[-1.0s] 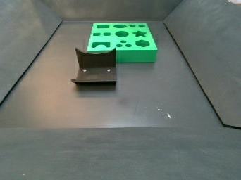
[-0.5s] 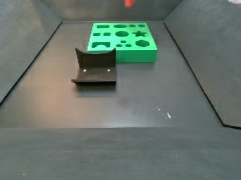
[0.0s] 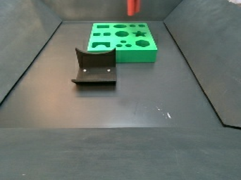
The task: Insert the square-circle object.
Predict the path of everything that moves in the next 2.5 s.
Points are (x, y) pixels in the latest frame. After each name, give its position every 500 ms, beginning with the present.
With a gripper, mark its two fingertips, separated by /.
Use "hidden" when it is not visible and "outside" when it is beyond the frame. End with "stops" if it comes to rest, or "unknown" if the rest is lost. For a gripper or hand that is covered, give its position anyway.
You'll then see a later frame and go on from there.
red square-circle peg: (133, 6) (137, 9) (138, 11) (138, 12) (138, 14) (141, 16)
robot gripper: outside (139, 2)/(136, 1) (138, 9)/(137, 7) (137, 10)/(138, 8) (137, 14)/(138, 12) (140, 18)/(141, 15)

